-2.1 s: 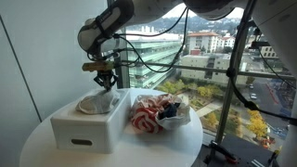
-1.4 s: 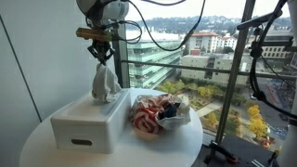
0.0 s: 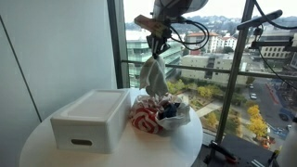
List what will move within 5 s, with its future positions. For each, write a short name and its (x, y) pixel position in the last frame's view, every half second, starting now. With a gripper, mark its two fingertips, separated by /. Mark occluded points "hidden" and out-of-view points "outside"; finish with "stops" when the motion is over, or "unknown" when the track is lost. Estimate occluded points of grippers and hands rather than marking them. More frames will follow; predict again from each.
light grey cloth: (154, 77) (154, 91) (156, 97) (158, 101) (161, 105) (162, 105) stops
gripper: (155, 58)/(154, 58) (159, 74)/(158, 73) (166, 84)/(165, 84) (166, 96)/(166, 95) (165, 109)/(164, 108) (167, 110)/(164, 109) (168, 92)/(159, 90) (148, 84)/(137, 80) (141, 96)/(130, 90) (147, 100)/(137, 94) (151, 97)/(140, 91)

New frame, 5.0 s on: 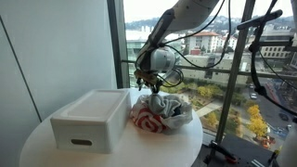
light grey cloth: (164, 104) (164, 104) (164, 104) (164, 105) (164, 105) (163, 104) (163, 103) (167, 104) (171, 105) (172, 107) (171, 108)
white plastic bag with red logo: (161, 115) (161, 115) (161, 115) (161, 115) (161, 115) (160, 113) (160, 111) (161, 110) (163, 109) (162, 111) (159, 112)
gripper: (151, 97)/(140, 91) (151, 99)/(139, 93) (151, 99)/(140, 93) (149, 102)/(139, 97) (144, 101)/(140, 99) (140, 99)/(140, 99) (138, 86)/(138, 86) (151, 80)/(151, 80) (160, 79)/(160, 79) (156, 87)/(156, 87) (142, 89)/(142, 89)

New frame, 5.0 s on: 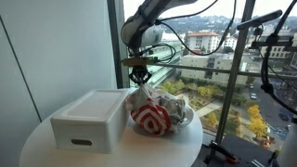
gripper: (142, 89)/(142, 89) (144, 91)/(139, 91) (153, 80)/(138, 81) (168, 87)/(151, 88) (171, 92)/(154, 93) (183, 93)/(167, 94) (202, 100)/(186, 101) (209, 108)/(193, 110) (200, 114)/(186, 113) (193, 115)/(180, 112) (197, 116)/(185, 112)

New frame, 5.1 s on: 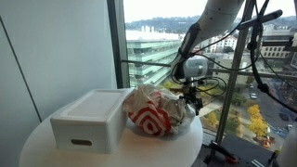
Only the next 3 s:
light grey cloth: (170, 109) (170, 109) (171, 108) (171, 108) (170, 105) (172, 102) (171, 105)
white plastic bag with red logo: (158, 112) (158, 112) (158, 111) (159, 111) (163, 109) (173, 107) (173, 110)
gripper: (198, 116)/(185, 112) (194, 117)/(188, 115) (193, 118)/(193, 118) (196, 111)/(196, 111) (202, 95)/(202, 95) (204, 79)/(203, 79) (195, 84)/(194, 84)

